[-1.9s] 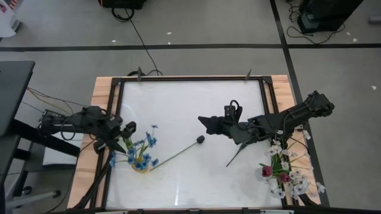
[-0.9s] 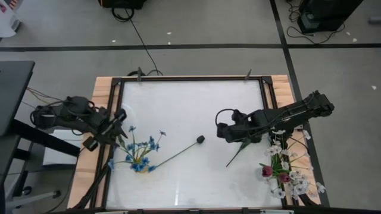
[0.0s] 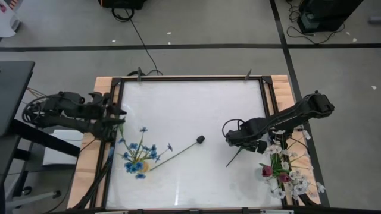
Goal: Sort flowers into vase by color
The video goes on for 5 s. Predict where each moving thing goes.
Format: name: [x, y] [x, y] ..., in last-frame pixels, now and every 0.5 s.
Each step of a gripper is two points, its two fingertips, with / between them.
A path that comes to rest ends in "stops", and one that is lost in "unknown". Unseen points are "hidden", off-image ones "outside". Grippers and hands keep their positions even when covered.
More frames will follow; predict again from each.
dense blue flower bunch: [250, 138] [250, 138] [245, 137] [222, 122] [207, 112] [196, 105] [194, 107] [193, 110] [192, 110] [161, 125] [130, 138]
robot's left gripper: [128, 113]/[126, 121] [127, 124]/[123, 132] [130, 122]/[126, 130] [147, 119]/[146, 127] [158, 115]/[157, 122] [173, 118]/[173, 126] [186, 117]/[186, 129] [192, 115]/[192, 126] [195, 120]/[195, 122] [172, 138]/[172, 138] [129, 152]/[128, 153]
robot's right gripper: [239, 147]/[247, 150] [239, 146]/[247, 149] [239, 147]/[243, 148] [217, 135]/[218, 135] [197, 123]/[197, 123] [189, 122]/[190, 121] [188, 123]/[188, 122] [188, 130]/[188, 128] [188, 130]/[188, 128] [192, 120]/[195, 115] [196, 120]/[199, 117]

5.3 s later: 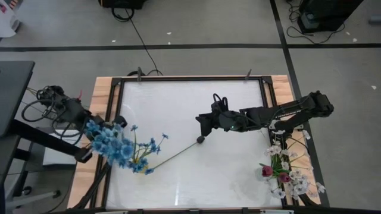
dense blue flower bunch: [113, 145] [108, 146] [97, 143] [103, 149] [109, 150] [115, 151] [117, 150] [115, 151] [118, 154] stops
robot's left gripper: [121, 156]/[121, 157] [114, 155]/[114, 155] [106, 153]/[106, 154] [115, 159]/[114, 159] [122, 162]/[122, 162] [128, 159]/[125, 162] [126, 157]/[118, 164] [128, 155]/[120, 162] [128, 152]/[121, 160] [124, 139]/[118, 148] [125, 139]/[118, 148]
robot's right gripper: [196, 118]/[199, 116] [197, 117]/[201, 115] [201, 117]/[204, 116] [202, 118]/[205, 117] [201, 118]/[204, 118] [201, 119]/[204, 118] [200, 121]/[203, 121] [199, 125]/[202, 126] [198, 127]/[202, 129] [191, 148]/[195, 150] [190, 144]/[194, 146]

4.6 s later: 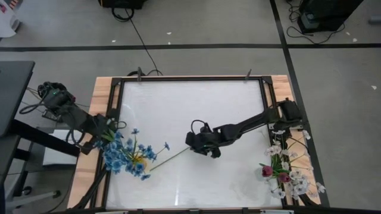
black tulip with long stem: [181, 152] [180, 151] [177, 140] [172, 125] [172, 118] [175, 116] [175, 120] [177, 119] [175, 116] [182, 157] [181, 167]
robot's left gripper: [124, 138]/[118, 148] [125, 138]/[118, 148] [123, 130]/[118, 140] [119, 115]/[115, 124] [133, 112]/[133, 121] [159, 113]/[161, 121] [176, 113]/[178, 119] [180, 115]/[180, 116] [163, 109]/[163, 109] [145, 103]/[145, 103] [146, 101]/[147, 103]
robot's right gripper: [190, 149]/[194, 151] [190, 142]/[194, 144] [195, 139]/[195, 140] [177, 118]/[177, 118] [182, 89]/[182, 89] [183, 98]/[183, 97] [183, 107]/[183, 107] [183, 108]/[183, 107] [183, 100]/[185, 97] [184, 98]/[186, 96] [186, 142]/[189, 141]

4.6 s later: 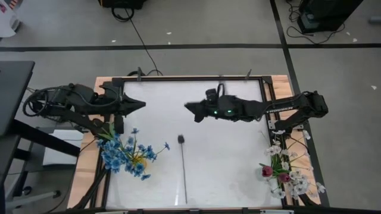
dense blue flower bunch: [117, 150] [117, 150] [117, 150] [117, 150] [117, 150] [117, 150] [116, 149] [112, 144] [109, 141] stops
black tulip with long stem: [183, 165] [180, 168] [177, 171] [174, 174] [170, 173] [168, 173] [168, 174] [172, 170] [186, 160] [197, 150] [196, 132]
robot's right gripper: [184, 103]/[186, 102] [185, 147]/[189, 146] [180, 157]/[183, 156] [178, 158]/[179, 157] [172, 158]/[174, 155] [165, 164]/[167, 157] [158, 168]/[162, 158] [163, 158]/[165, 156] [170, 151]/[170, 151] [188, 143]/[188, 143] [191, 120]/[191, 120]

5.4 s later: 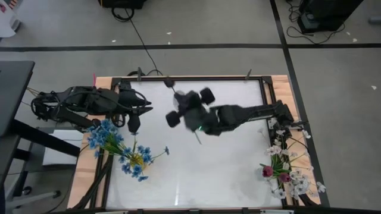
black tulip with long stem: [182, 108] [162, 102] [159, 101] [154, 100] [139, 106] [128, 118] [117, 122] [118, 127] [117, 139] [121, 154] [128, 165]
robot's left gripper: [151, 103]/[152, 107] [156, 98]/[157, 103] [160, 96]/[161, 101] [160, 101]/[160, 102] [141, 104]/[141, 104] [131, 120]/[131, 120] [123, 137]/[123, 137] [112, 149]/[112, 149] [121, 154]/[121, 154] [122, 154]/[121, 155] [125, 151]/[125, 152]
robot's right gripper: [178, 96]/[178, 96] [155, 93]/[155, 93] [151, 91]/[151, 91] [152, 94]/[153, 92] [160, 92]/[165, 89] [165, 99]/[170, 96] [170, 105]/[175, 103] [170, 106]/[175, 104] [170, 106]/[175, 104] [169, 103]/[174, 101] [169, 102]/[173, 100]

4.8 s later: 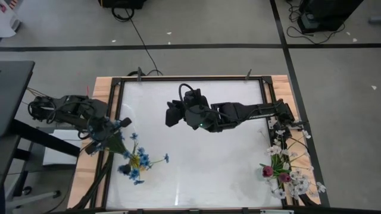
black tulip with long stem: [127, 166] [128, 164] [129, 163] [129, 162] [129, 162] [129, 162] [129, 162] [129, 158] [127, 136] [128, 108] [129, 92]
robot's left gripper: [125, 152]/[123, 153] [127, 146]/[125, 148] [132, 124]/[130, 128] [132, 107]/[132, 111] [138, 111]/[139, 115] [142, 110]/[143, 114] [142, 108]/[143, 111] [143, 108]/[143, 111] [143, 108]/[143, 112] [129, 82]/[131, 86] [113, 79]/[117, 86]
robot's right gripper: [169, 102]/[173, 100] [167, 107]/[172, 105] [164, 133]/[167, 128] [150, 144]/[149, 139] [143, 148]/[142, 143] [139, 151]/[137, 144] [135, 151]/[133, 145] [133, 149]/[132, 147] [131, 144]/[131, 143] [131, 119]/[131, 119] [129, 104]/[129, 104]

